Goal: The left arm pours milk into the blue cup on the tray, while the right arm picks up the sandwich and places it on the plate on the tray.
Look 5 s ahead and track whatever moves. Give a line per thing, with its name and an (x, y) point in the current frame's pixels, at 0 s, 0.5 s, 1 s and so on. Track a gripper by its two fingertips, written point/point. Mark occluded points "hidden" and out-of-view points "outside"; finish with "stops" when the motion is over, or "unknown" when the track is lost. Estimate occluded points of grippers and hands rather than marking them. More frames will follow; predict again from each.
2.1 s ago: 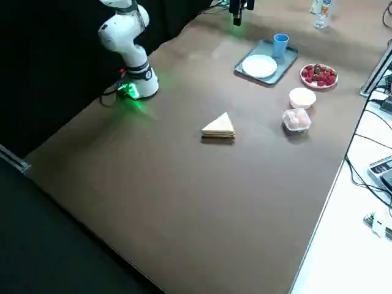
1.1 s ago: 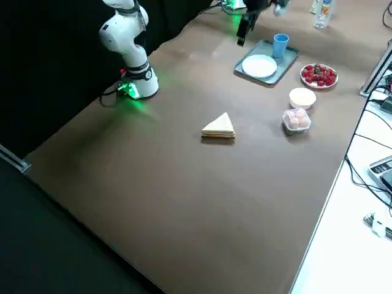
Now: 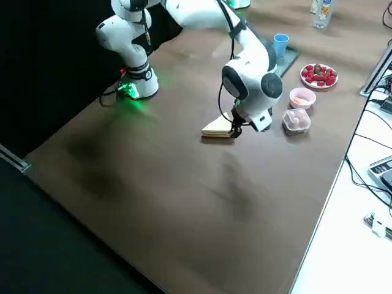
triangular sandwich: (219, 127) (219, 126) (218, 126) (225, 106) (238, 72) (245, 67) (253, 61) (259, 58) (260, 59) stops
robot's left gripper: outside outside outside outside outside outside outside outside outside outside outside/(329, 0)
robot's right gripper: (230, 134)/(232, 114) (223, 136)/(224, 118) (218, 131)/(219, 123) (219, 118)/(219, 114) (237, 77)/(238, 73) (261, 52)/(262, 49) (261, 53)/(262, 51) (258, 59)/(259, 57) (260, 64)/(261, 62) (264, 68)/(267, 56) (264, 69)/(269, 53)

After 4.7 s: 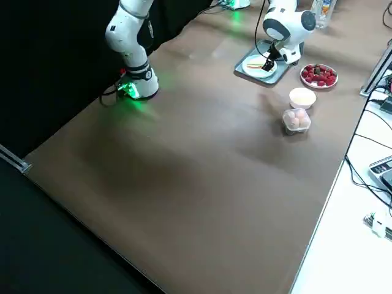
milk carton: (317, 5) (317, 6) (317, 6) hidden hidden hidden hidden hidden (296, 10) (295, 13) (293, 17)
robot's left gripper: outside outside/(329, 0) outside outside outside outside outside (297, 1)/(306, 4) (294, 11)/(302, 13) (293, 15)/(302, 16) (291, 17)/(299, 19)
robot's right gripper: (264, 69)/(269, 53) (261, 71)/(266, 55) (244, 52)/(254, 36) (240, 41)/(251, 25) (241, 42)/(252, 28) (238, 37)/(250, 23) (238, 38)/(249, 23) (235, 37)/(247, 22) (237, 39)/(249, 24) stops

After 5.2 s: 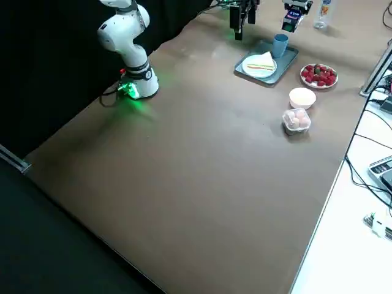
milk carton: (293, 18) (292, 19) (295, 17) (302, 10) hidden hidden hidden hidden hidden hidden (317, 7)
robot's left gripper: (292, 16)/(301, 18) (292, 17)/(300, 19) (292, 18)/(300, 19) (302, 4)/(311, 5) outside outside outside outside outside outside outside
robot's right gripper: (239, 39)/(250, 24) (238, 39)/(249, 24) (236, 40)/(247, 25) (239, 39)/(250, 24) (233, 37)/(245, 22) stops

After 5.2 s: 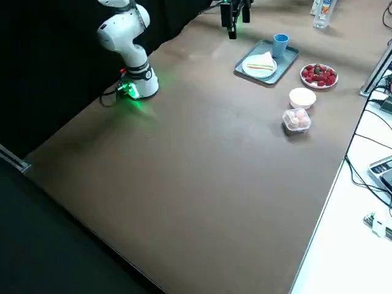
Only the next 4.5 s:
robot's left gripper: outside/(325, 0) outside outside outside outside outside outside outside stops

